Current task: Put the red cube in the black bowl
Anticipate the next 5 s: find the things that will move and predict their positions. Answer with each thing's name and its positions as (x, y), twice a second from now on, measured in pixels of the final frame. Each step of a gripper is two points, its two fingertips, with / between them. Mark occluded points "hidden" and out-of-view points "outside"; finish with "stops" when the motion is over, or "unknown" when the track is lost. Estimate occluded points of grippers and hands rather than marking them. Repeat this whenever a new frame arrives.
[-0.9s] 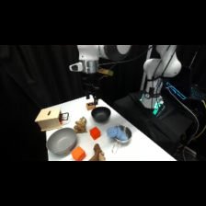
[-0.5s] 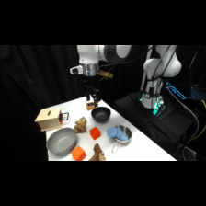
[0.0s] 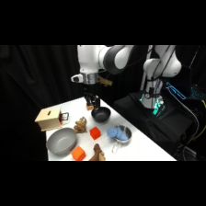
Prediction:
red cube: (95, 133) (95, 133) (95, 133) (95, 133) (95, 133) (95, 133) (95, 133) (95, 134) (94, 133) (93, 127) (94, 119)
gripper: (89, 105)/(96, 112) (90, 112)/(97, 119) (92, 118)/(99, 125) (92, 122)/(99, 130) (91, 126)/(97, 133) (92, 128)/(98, 136) (93, 130)/(99, 138) (94, 133)/(97, 137) (93, 132)/(96, 136) (91, 126)/(94, 130) (92, 118)/(95, 122)

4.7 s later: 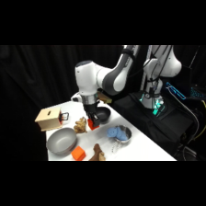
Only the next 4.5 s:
red cube: (93, 124) (95, 116) (97, 109) (98, 108) (99, 108) (100, 108) (100, 112) (101, 116) stops
gripper: (92, 122)/(95, 127) (93, 114)/(96, 118) (95, 108)/(97, 111) (96, 105)/(98, 108) (98, 104)/(99, 107) (99, 107)/(100, 110) (99, 108)/(101, 112) (98, 106)/(100, 112) (96, 103)/(98, 109) (94, 97)/(97, 102)

